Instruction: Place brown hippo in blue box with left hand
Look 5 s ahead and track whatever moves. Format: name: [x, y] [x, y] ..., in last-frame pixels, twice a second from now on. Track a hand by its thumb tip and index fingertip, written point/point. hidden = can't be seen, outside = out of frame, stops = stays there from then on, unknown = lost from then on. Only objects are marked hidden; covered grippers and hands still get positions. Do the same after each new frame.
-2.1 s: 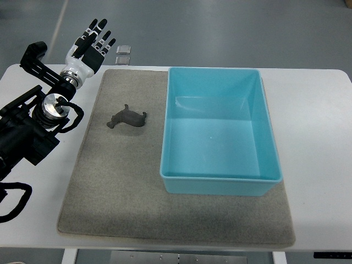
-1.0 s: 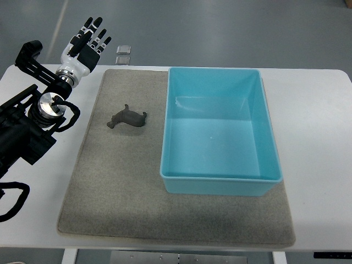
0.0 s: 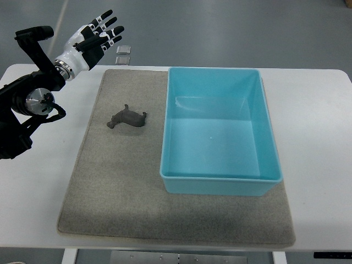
brown toy hippo: [128, 118] [128, 118] [128, 118] [128, 118] [128, 118] [128, 118] [128, 117] [129, 113] [134, 97] [151, 77] [179, 76]
black and white robot hand: [123, 29]/[111, 11] [141, 60]/[136, 28] [139, 97]/[147, 58] [131, 117]/[151, 80] [124, 130]/[148, 97] [122, 129]/[145, 97] [123, 124]/[140, 105] [125, 120]/[138, 106] [130, 103]/[142, 91] [146, 83]/[158, 70] [173, 83]/[187, 69]

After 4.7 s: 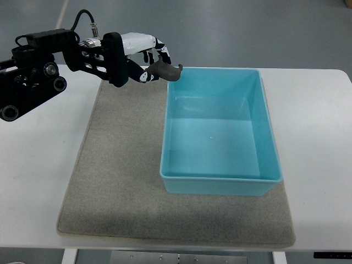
brown toy hippo: [162, 70] [190, 80] [209, 95] [215, 111] [213, 118] [210, 130] [209, 133] stops
black and white robot hand: [157, 78]/[170, 64] [183, 87]/[198, 73] [202, 101]/[218, 87] [208, 117]/[224, 104] [207, 125]/[222, 112] [206, 128]/[226, 108] [191, 95]/[207, 71] [171, 74]/[176, 40] [151, 59]/[145, 17] [134, 41]/[115, 15] [124, 33]/[108, 15]

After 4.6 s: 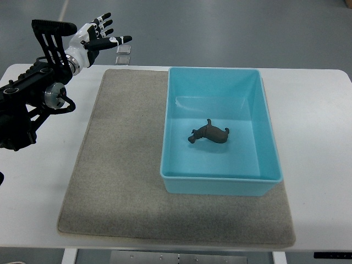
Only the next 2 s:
black and white robot hand: [131, 38]/[110, 14] [122, 32]/[108, 16] [114, 25]/[105, 17] [106, 20]/[100, 16] [103, 18]/[96, 14]

